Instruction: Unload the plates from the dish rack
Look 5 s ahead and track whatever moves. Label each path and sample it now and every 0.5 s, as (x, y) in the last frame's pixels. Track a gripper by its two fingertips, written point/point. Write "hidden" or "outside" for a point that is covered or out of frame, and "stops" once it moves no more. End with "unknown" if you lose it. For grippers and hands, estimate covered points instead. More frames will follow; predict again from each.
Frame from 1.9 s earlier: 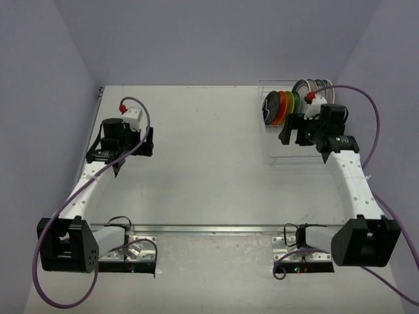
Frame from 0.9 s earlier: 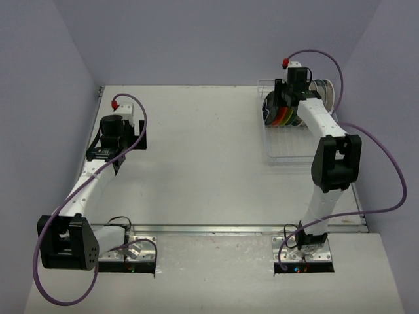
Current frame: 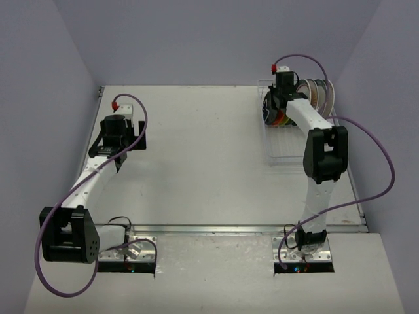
small black plate: (271, 108) (269, 82) (227, 117) (210, 136) (208, 142) (206, 145) (173, 131) (147, 118) (143, 116) stops
robot's left gripper: (117, 139)/(141, 141) (116, 133)/(140, 136) (157, 119)/(172, 126) (193, 132)/(198, 136) (189, 130)/(195, 134) (188, 130)/(193, 133) (186, 137)/(186, 137) (137, 122)/(137, 122) (132, 122)/(133, 121) (123, 124)/(130, 119) (133, 113)/(145, 113)
robot's right gripper: (277, 104)/(278, 104) (280, 82)/(280, 82) (243, 99)/(244, 99) (218, 131)/(218, 131) (219, 133)/(219, 133) (217, 136)/(217, 136) (211, 137)/(220, 131) (223, 129)/(240, 123) (238, 124)/(256, 124) (246, 123)/(265, 122) (274, 100)/(287, 99)

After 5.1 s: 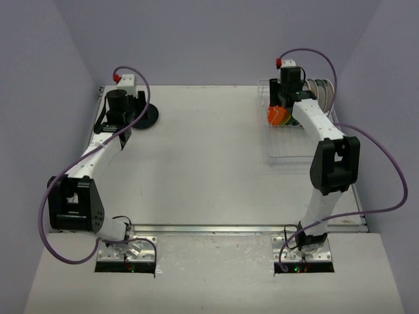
small orange plate: (278, 108) (278, 108) (282, 99) (259, 109) (218, 131) (207, 136) (176, 126) (142, 115) stops
robot's left gripper: (132, 107)/(144, 108) (128, 114)/(140, 114) (126, 115)/(140, 116) (146, 106)/(160, 109) (182, 118)/(191, 124) (194, 129)/(194, 129) (135, 112)/(135, 112) (129, 119)/(129, 119) (124, 117)/(131, 112) (119, 109)/(134, 109) (129, 111)/(145, 113)
robot's right gripper: (275, 100)/(288, 99) (281, 105)/(290, 104) (288, 101)/(288, 101) (292, 70)/(292, 70) (222, 127)/(222, 127) (217, 130)/(222, 127) (240, 114)/(259, 112) (248, 124)/(267, 124) (247, 125)/(266, 126) (267, 111)/(282, 110) (287, 97)/(295, 97)

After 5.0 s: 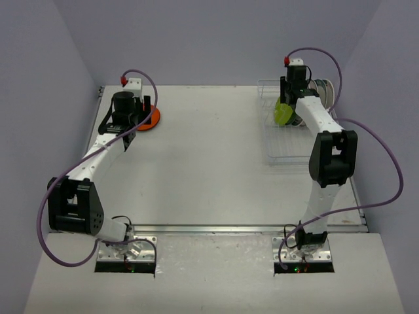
small lime green plate: (285, 108) (285, 108) (271, 89) (232, 100) (205, 129) (187, 120) (145, 112) (143, 116) stops
robot's left gripper: (129, 111)/(145, 113) (133, 111)/(150, 114) (130, 110)/(151, 112) (165, 103)/(182, 112) (186, 121)/(191, 125) (170, 117)/(170, 117) (131, 115)/(131, 115) (123, 124)/(138, 116) (120, 91)/(145, 93) (126, 109)/(151, 112) (124, 107)/(148, 110)
robot's right gripper: (287, 97)/(295, 97) (292, 105)/(294, 105) (293, 82)/(293, 82) (246, 93)/(246, 93) (215, 122)/(215, 122) (224, 117)/(242, 110) (251, 125)/(271, 121) (253, 124)/(273, 120) (277, 105)/(299, 105) (287, 101)/(302, 100) (291, 99)/(293, 98)

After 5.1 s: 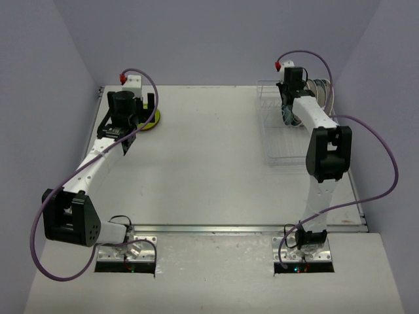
small blue floral plate: (289, 108) (273, 92) (245, 100) (211, 135) (203, 142) (203, 141) (161, 115) (145, 116) stops
robot's left gripper: (123, 107)/(148, 110) (130, 105)/(154, 107) (168, 106)/(185, 115) (177, 116)/(188, 124) (181, 128)/(188, 133) (187, 133)/(187, 133) (143, 114)/(143, 114) (131, 119)/(131, 119) (125, 119)/(129, 117) (103, 109)/(119, 106) (113, 103)/(132, 105)
robot's right gripper: (292, 98)/(292, 97) (297, 74)/(297, 74) (247, 100)/(247, 100) (219, 124)/(219, 124) (215, 127)/(215, 127) (213, 126)/(215, 124) (220, 121)/(239, 114) (249, 115)/(270, 113) (261, 113)/(283, 111) (283, 107)/(307, 105) (306, 91)/(315, 90)

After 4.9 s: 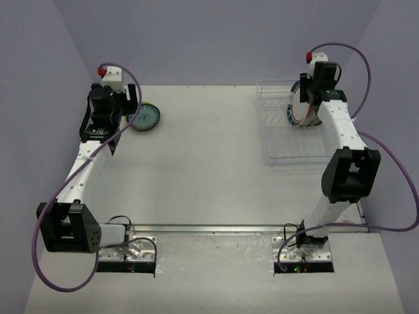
white plate with green and red rim: (300, 103) (300, 103) (300, 101) (289, 85) (239, 104) (218, 119) (205, 113) (195, 106) (196, 108) (196, 111) (196, 113)
robot's left gripper: (112, 96)/(132, 98) (113, 105)/(133, 107) (113, 106)/(135, 108) (119, 98)/(142, 102) (190, 114)/(201, 126) (203, 128)/(203, 129) (189, 118)/(189, 118) (184, 116)/(185, 116) (175, 122)/(184, 122) (168, 102)/(179, 103) (174, 110)/(187, 113)
robot's right gripper: (306, 95)/(316, 94) (305, 92)/(312, 91) (309, 94)/(309, 94) (319, 63)/(319, 63) (244, 102)/(244, 102) (234, 111)/(235, 110) (261, 106)/(279, 109) (278, 111)/(298, 115) (280, 113)/(301, 116) (306, 99)/(327, 100) (312, 96)/(326, 96)

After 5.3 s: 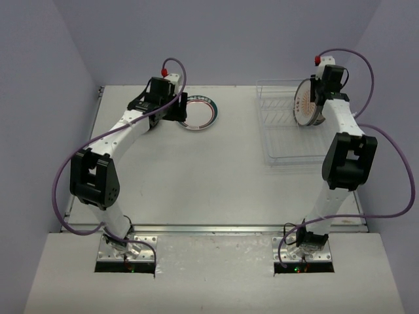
white plate with orange sunburst: (306, 103) (306, 103) (306, 103) (306, 102) (304, 96) (280, 96) (238, 128) (232, 130) (216, 120) (193, 105) (193, 107)
robot's left gripper: (173, 113)/(186, 116) (173, 113)/(186, 116) (173, 113)/(186, 116) (173, 113)/(186, 116) (170, 111)/(188, 116) (184, 108)/(195, 113) (204, 122)/(211, 128) (213, 132)/(213, 132) (193, 119)/(193, 119) (182, 111)/(182, 111) (176, 115)/(185, 113)
robot's right gripper: (316, 95)/(323, 94) (311, 91)/(332, 89) (314, 85)/(327, 84) (312, 97)/(315, 96) (313, 88)/(314, 88) (285, 83)/(286, 82) (249, 119)/(249, 119) (243, 121)/(244, 121) (255, 115)/(273, 115) (278, 111)/(298, 115) (280, 110)/(300, 115)

